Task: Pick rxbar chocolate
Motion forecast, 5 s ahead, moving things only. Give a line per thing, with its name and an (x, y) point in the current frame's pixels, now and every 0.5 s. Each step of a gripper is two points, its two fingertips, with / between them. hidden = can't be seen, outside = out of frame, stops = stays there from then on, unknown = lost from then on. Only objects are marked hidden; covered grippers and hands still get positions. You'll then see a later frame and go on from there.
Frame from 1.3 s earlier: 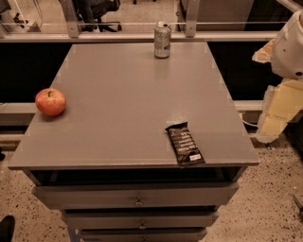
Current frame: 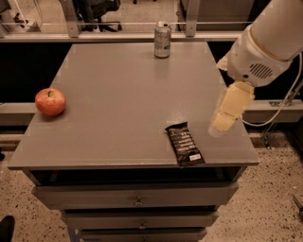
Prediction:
black rxbar chocolate bar: (185, 144) (185, 144) (185, 144) (185, 144) (185, 144) (185, 144) (185, 145) (185, 145) (187, 140) (191, 124) (199, 95)
robot gripper: (214, 134)/(218, 65) (195, 134)/(214, 75) (176, 138)/(204, 87) (163, 143)/(195, 99) (160, 149)/(193, 108) (157, 155)/(191, 118) (158, 154)/(187, 125) (164, 148)/(180, 134) (169, 141)/(176, 133) (175, 123)/(180, 116) (187, 90)/(189, 85)

